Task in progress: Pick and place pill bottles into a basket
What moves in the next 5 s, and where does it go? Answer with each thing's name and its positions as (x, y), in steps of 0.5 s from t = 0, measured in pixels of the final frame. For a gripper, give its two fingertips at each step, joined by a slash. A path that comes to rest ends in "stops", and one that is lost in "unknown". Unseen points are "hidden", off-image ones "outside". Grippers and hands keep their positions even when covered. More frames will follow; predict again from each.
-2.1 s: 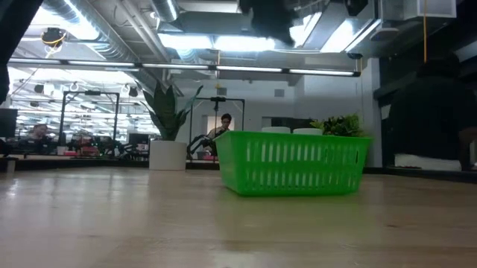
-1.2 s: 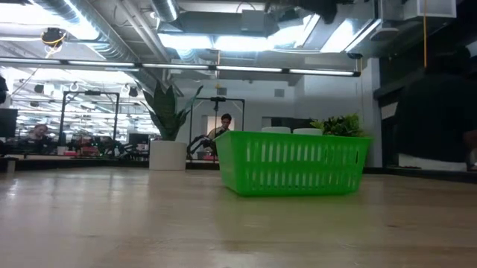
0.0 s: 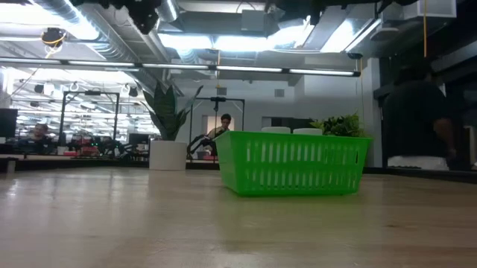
robot's left gripper: (161, 0)/outside (201, 4)/outside outside outside outside outside stops
robot's right gripper: outside/(275, 4) outside/(275, 5) (272, 1)/(275, 19) (279, 60)/(286, 72) (274, 112)/(281, 119) (264, 127)/(272, 133) (259, 142)/(266, 147) (257, 148)/(264, 152) stops

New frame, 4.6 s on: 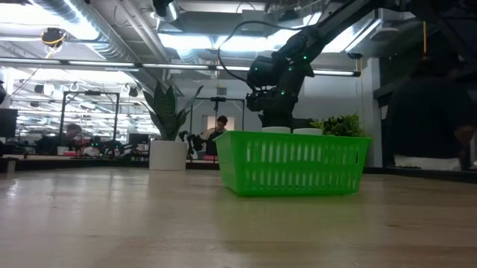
green plastic basket: (293, 163) (293, 163) (293, 163) (293, 163) (293, 163) (293, 163) (293, 163) (290, 163) (281, 163) (272, 162) (265, 162)
white pill bottle: hidden hidden (251, 112) (236, 50) (230, 25) (232, 58) (234, 91) (235, 122) (231, 143) (224, 148) (221, 150)
white pill bottle: (276, 157) (276, 157) (276, 157) (276, 157) (276, 157) (276, 157) (276, 157) (274, 157) (267, 157) (259, 156) (254, 157)
white pill bottle: (307, 158) (307, 158) (307, 158) (307, 158) (307, 158) (307, 158) (307, 158) (305, 158) (299, 157) (290, 157) (285, 157)
robot's right gripper: (261, 150)/(265, 152) (260, 148)/(264, 151) (248, 95)/(250, 100) (233, 25)/(235, 36) (231, 5)/(233, 18) (221, 46)/(223, 55) (225, 73)/(229, 81) (233, 103)/(237, 108) (228, 130)/(233, 133) (214, 128)/(220, 133) (207, 125)/(214, 132)

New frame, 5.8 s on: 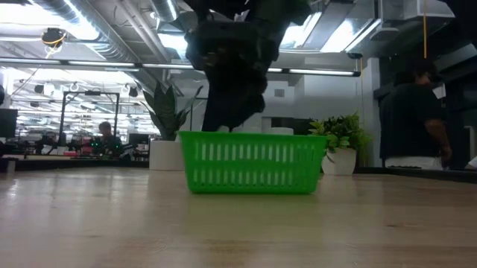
green plastic basket: (253, 162) (246, 162) (240, 162) stops
robot's right gripper: (205, 137)/(214, 143) (198, 132)/(213, 145) (188, 54)/(205, 77) outside (281, 8)/(289, 8) (254, 43)/(258, 61) (246, 80)/(251, 95) (243, 113)/(253, 127) (236, 127)/(247, 140) (232, 131)/(244, 143) (235, 154)/(247, 162)

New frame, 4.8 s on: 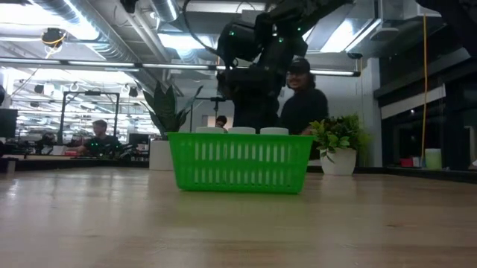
white pill bottle: hidden hidden hidden hidden (237, 114) (233, 73) (247, 76) (262, 96) (270, 129) (273, 152) (270, 155)
robot's left gripper: outside outside outside outside outside (154, 1)/outside stops
robot's right gripper: (233, 145)/(245, 154) (236, 158)/(247, 165) (240, 160)/(249, 165) (230, 143)/(236, 148) (230, 108)/(235, 114) (228, 66)/(231, 77) (229, 50)/(234, 62) (258, 100)/(260, 108) (261, 125)/(263, 131) (266, 136)/(268, 142) (264, 134)/(269, 143)

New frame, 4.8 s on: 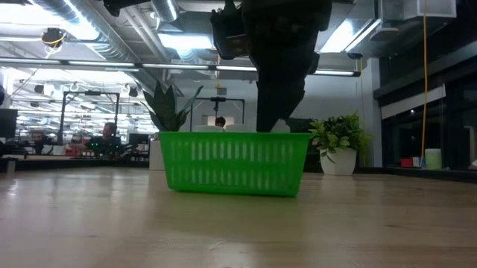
white pill bottle: hidden hidden hidden hidden hidden hidden hidden hidden hidden (300, 50) (240, 82)
robot's left gripper: outside outside outside (154, 4)/outside (155, 4)/outside (159, 3)/outside (159, 3)/outside (160, 5)/outside (166, 5)/outside stops
robot's right gripper: (263, 134)/(267, 143) (261, 75)/(266, 96) (396, 6)/(380, 31) outside outside outside outside outside (465, 122)/(474, 137) (301, 36)/(309, 57) (244, 70)/(251, 86)

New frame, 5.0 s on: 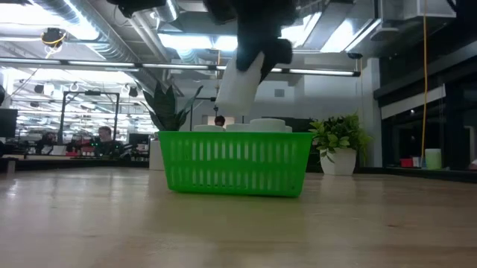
green plastic basket: (235, 164) (235, 164) (235, 164) (235, 164) (238, 164) (244, 164) (250, 163) (255, 163) stops
white pill bottle: (208, 156) (208, 156) (208, 156) (208, 156) (209, 156) (211, 156) (215, 156) stops
white pill bottle: (268, 156) (268, 156) (268, 156) (270, 156) (282, 155) (291, 155) (293, 156) stops
white pill bottle: (240, 82) (224, 83) (225, 85) (232, 99) (243, 125) (246, 140) (243, 148) (240, 155) stops
white pill bottle: (240, 156) (240, 156) (240, 156) (240, 156) hidden hidden hidden (251, 157) stops
white pill bottle: (277, 158) (277, 158) (277, 158) (277, 158) (278, 158) (281, 158) (284, 158) stops
robot's left gripper: (166, 2)/outside outside outside outside outside outside outside outside outside outside outside
robot's right gripper: (244, 70)/(251, 86) (227, 72)/(236, 88) (225, 66)/(235, 84) (235, 92)/(243, 106) (241, 103)/(248, 115) (257, 137)/(264, 145) (257, 133)/(265, 145) (233, 76)/(244, 93) outside/(185, 11) outside outside

